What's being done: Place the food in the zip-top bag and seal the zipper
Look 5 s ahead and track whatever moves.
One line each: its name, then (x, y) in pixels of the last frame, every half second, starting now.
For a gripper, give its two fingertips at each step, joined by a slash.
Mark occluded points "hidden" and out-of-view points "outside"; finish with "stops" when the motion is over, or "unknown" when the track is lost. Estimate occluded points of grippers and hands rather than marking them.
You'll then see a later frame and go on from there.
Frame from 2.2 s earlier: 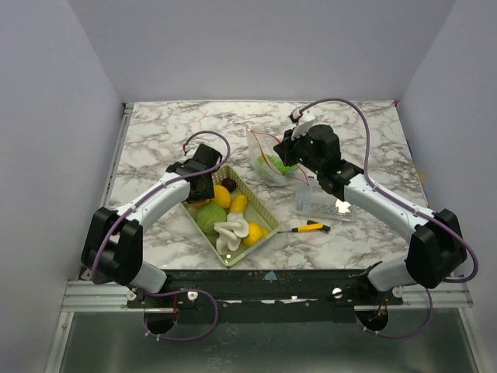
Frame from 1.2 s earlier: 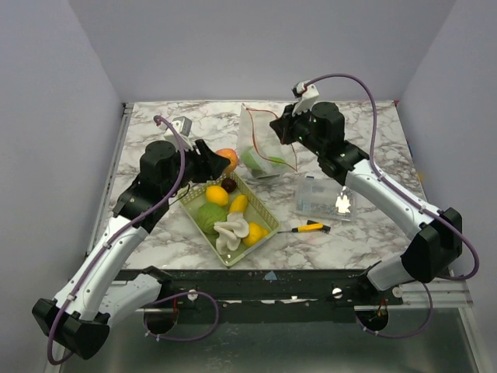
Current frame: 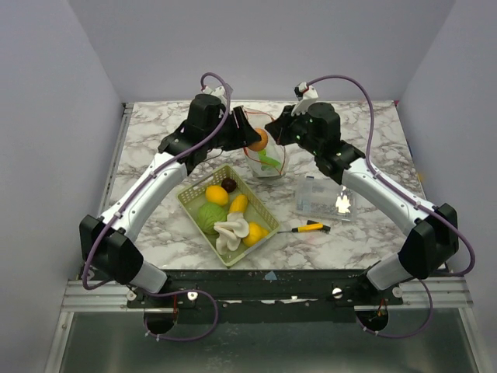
clear zip-top bag with red zipper: (265, 147) (269, 149) (272, 152) stops
orange peach: (257, 139) (264, 145) (271, 162) (273, 168) (275, 169) (274, 169) (271, 171) (268, 174) (265, 173) stops
yellow lemon: (217, 195) (217, 195) (217, 195) (217, 195) (217, 195) (218, 196) (220, 197) (222, 193) (229, 175) (242, 156) (255, 149)
robot's left gripper: (249, 140)/(260, 138) (245, 133)/(262, 131) (237, 136)/(265, 132) (221, 171)/(246, 170) (215, 187)/(240, 188) (208, 194)/(234, 196) (207, 196)/(232, 199) (213, 194)/(230, 197) (218, 173)/(236, 175) (244, 142)/(258, 145) (254, 136)/(273, 139)
robot's right gripper: (266, 126)/(266, 126) (266, 125)/(266, 125) (271, 125)/(271, 125) (275, 130)/(275, 130) (277, 132)/(277, 132) (278, 134)/(278, 134) (276, 128)/(276, 128) (272, 131)/(272, 131) (270, 133)/(270, 133) (267, 133)/(267, 133) (270, 129)/(270, 129)

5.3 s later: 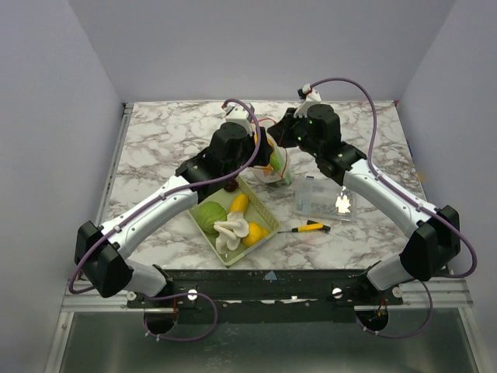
orange peach: (263, 170) (260, 168) (257, 165) (253, 163) (263, 169) (265, 170) (259, 174) (254, 174) (257, 172) (265, 153) (263, 159)
yellow lemon: (262, 145) (260, 141) (258, 136) (256, 131) (274, 165) (277, 171) (276, 178) (274, 181) (276, 179) (280, 166) (281, 168)
long green pepper: (276, 162) (273, 162) (270, 161) (267, 161) (275, 160) (276, 161) (274, 166) (271, 165) (272, 161) (278, 147) (276, 151)
round green fruit: (278, 176) (274, 177) (268, 176) (262, 176) (265, 160) (264, 159) (256, 165) (249, 167) (251, 165) (264, 144) (259, 151)
robot's left gripper: (251, 146)/(270, 148) (254, 146)/(273, 148) (254, 142)/(274, 142) (241, 136)/(267, 133) (242, 144)/(268, 142) (250, 168)/(263, 168) (273, 147)/(273, 147) (263, 156)/(263, 155) (257, 156)/(264, 155) (221, 164)/(245, 165) (202, 200)/(227, 196)
robot's right gripper: (269, 129)/(269, 129) (269, 128)/(269, 128) (270, 128)/(270, 128) (271, 128)/(271, 128) (275, 129)/(275, 129) (276, 131)/(276, 131) (283, 115)/(283, 115) (273, 121)/(273, 121) (271, 121)/(271, 121) (271, 123)/(271, 123) (270, 126)/(270, 126)

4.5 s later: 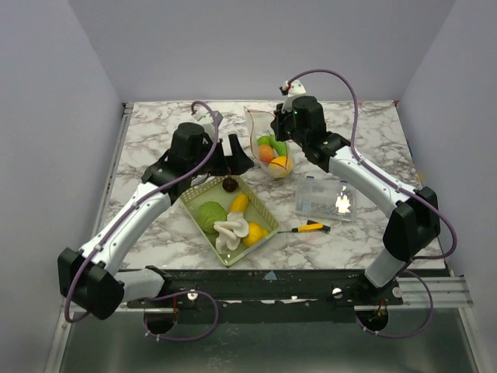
orange peach: (265, 153) (263, 159) (262, 165) stops
yellow pear: (253, 234) (253, 234) (253, 234) (253, 234) (254, 234) (254, 234) (251, 236) (245, 237) (245, 236) (247, 226) (251, 204)
white oyster mushroom: (231, 232) (231, 232) (231, 232) (230, 233) (228, 233) (227, 234) (221, 236) (213, 236) (211, 236) (212, 235) (224, 240)
round green fruit: (264, 144) (260, 150) (256, 157) (257, 156) stops
robot's left gripper: (230, 163)/(253, 163) (202, 197)/(227, 194) (219, 193)/(238, 192) (231, 197)/(252, 200) (254, 221)/(269, 219) (254, 236)/(269, 228) (247, 240)/(266, 225) (240, 244)/(260, 229) (239, 245)/(254, 234) (238, 235)/(254, 224) (240, 217)/(257, 208)

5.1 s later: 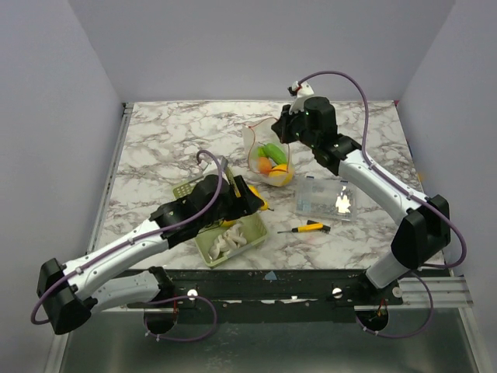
yellow pear: (252, 198) (259, 150) (263, 134) hidden (273, 164) (268, 165) (278, 161) (271, 160) (273, 153) stops
round green fruit: (259, 154) hidden hidden hidden hidden hidden (253, 161) (256, 163) hidden (266, 150) (266, 147)
robot's left gripper: (245, 207)/(262, 202) (248, 142)/(266, 146) (248, 136)/(268, 141) (247, 132)/(268, 136) (248, 130)/(278, 137) (244, 156)/(260, 159) (271, 155)/(271, 155) (267, 152)/(267, 152) (263, 152)/(263, 152) (263, 153)/(264, 153) (246, 158)/(265, 156)
robot's right gripper: (272, 126)/(272, 126) (271, 125)/(271, 125) (270, 124)/(270, 124) (269, 124)/(269, 124) (272, 123)/(272, 123) (272, 124)/(272, 124) (280, 116)/(280, 116) (283, 124)/(283, 124) (282, 124)/(282, 124) (284, 120)/(284, 120) (284, 120)/(284, 120)

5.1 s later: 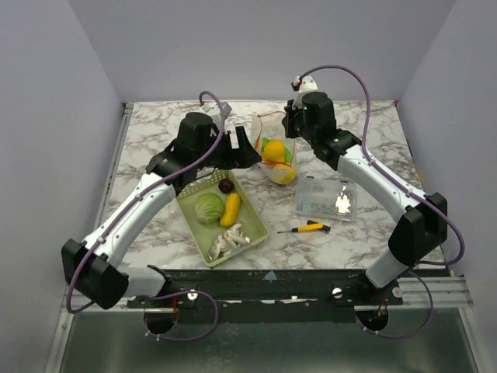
yellow pear: (274, 152) (275, 152) (276, 153) (276, 153) (276, 153) (276, 153) (274, 154) (272, 158) (271, 160) stops
long yellow squash: (231, 210) (231, 210) (231, 210) (231, 210) (234, 208) (235, 203) (240, 179) (264, 155) (272, 151) (272, 157) (277, 164)
robot's left gripper: (241, 159)/(262, 158) (232, 204)/(250, 205) (232, 206)/(245, 207) (227, 206)/(241, 208) (227, 208)/(241, 211) (229, 205)/(240, 207) (235, 182)/(247, 182) (260, 158)/(269, 157) (271, 147)/(280, 143) (260, 155)/(277, 149) (250, 153)/(273, 149)
robot's right gripper: (284, 120)/(284, 120) (282, 126)/(282, 126) (284, 126)/(284, 126) (284, 126)/(284, 126) (284, 127)/(284, 127) (283, 127)/(283, 127) (278, 129)/(278, 129) (275, 127)/(275, 127) (276, 125)/(276, 125) stops

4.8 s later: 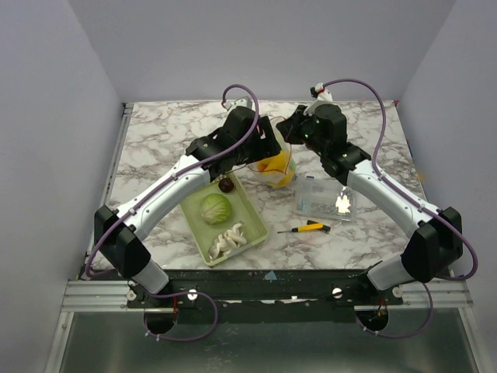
yellow lemon: (283, 177) (284, 176) (284, 176) (284, 176) (284, 176) (286, 176) (286, 176) (286, 176) (290, 172) stops
green cabbage: (216, 208) (216, 208) (216, 208) (215, 208) (218, 196) (260, 161) (271, 156) (267, 161) (270, 168) stops
dark purple plum: (226, 185) (226, 185) hidden (238, 188) stops
robot's left gripper: (256, 154)/(279, 148) (225, 166)/(250, 164) (207, 200)/(234, 201) (206, 203)/(228, 205) (223, 186)/(228, 186) (264, 150)/(269, 150) (270, 149)/(276, 150) (259, 161)/(271, 161) (252, 150)/(280, 150) (250, 176)/(258, 177) (257, 183)/(261, 183)

